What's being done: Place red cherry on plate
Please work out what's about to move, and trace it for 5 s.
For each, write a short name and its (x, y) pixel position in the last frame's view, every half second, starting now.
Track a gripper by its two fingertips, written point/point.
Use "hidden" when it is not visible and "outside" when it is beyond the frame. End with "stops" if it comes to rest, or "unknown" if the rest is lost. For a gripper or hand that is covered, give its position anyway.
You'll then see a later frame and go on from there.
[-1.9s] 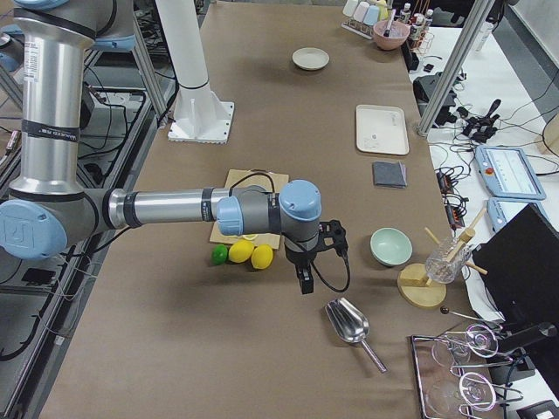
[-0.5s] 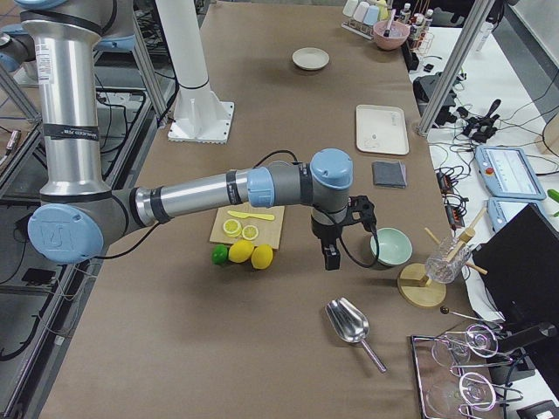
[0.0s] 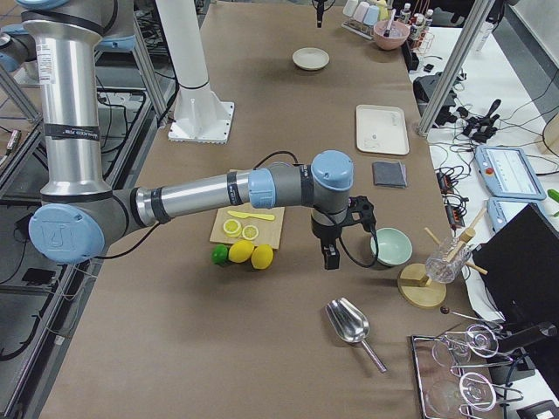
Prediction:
cream round plate: (310, 58) (310, 59) (310, 59) (312, 59) (319, 56) (326, 65) (326, 89) (321, 111) (317, 121) (315, 126) (315, 126)
robot's left gripper: (319, 21)/(318, 26) (316, 43)/(314, 49) (314, 49)/(313, 53) (313, 53)/(313, 53) (316, 50)/(316, 51) (326, 50)/(327, 50) (321, 84)/(321, 85) (313, 105)/(313, 106) (310, 109)/(311, 110) (314, 91)/(318, 96) (325, 45)/(326, 49)

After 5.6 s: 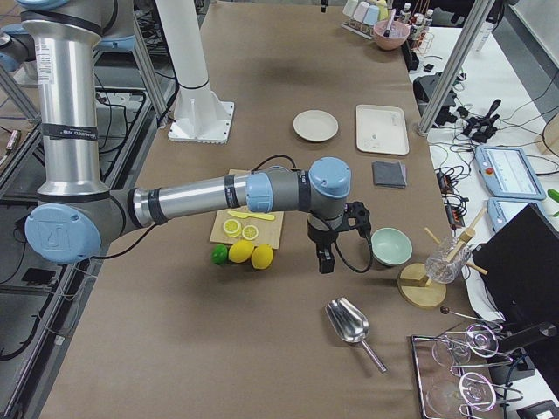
pair of dark red cherries: hidden hidden (259, 194) (259, 194) (259, 194) (259, 194) (259, 194) (259, 194) (259, 194) (262, 189) (276, 171)
robot's left gripper: (324, 5)/(321, 11) outside/(312, 3) outside/(305, 1) outside/(306, 1) stops
robot's right gripper: (316, 242)/(323, 271) (317, 239)/(322, 267) (323, 198)/(325, 223) (321, 173)/(321, 195) (314, 171)/(310, 191) (291, 179)/(284, 198) (274, 178)/(267, 195) (268, 183)/(261, 199) (265, 188)/(258, 203) (264, 193)/(262, 197) (277, 178)/(275, 182)

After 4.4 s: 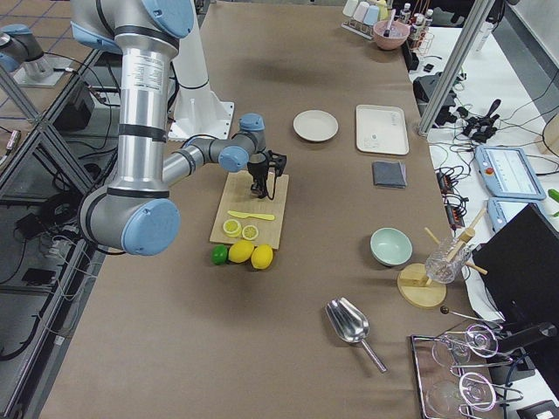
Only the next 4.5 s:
pair of dark red cherries: (259, 193) (273, 176) (287, 158) (301, 139) (316, 120) hidden hidden hidden hidden (321, 130)
robot's right gripper: (264, 192)/(261, 200) (271, 185)/(269, 189) (295, 139)/(293, 143) (314, 99)/(313, 102) (323, 108)/(322, 111) (322, 120)/(321, 123) (322, 119)/(319, 130) (323, 151)/(323, 167) (315, 202)/(318, 224) (306, 260)/(310, 289)

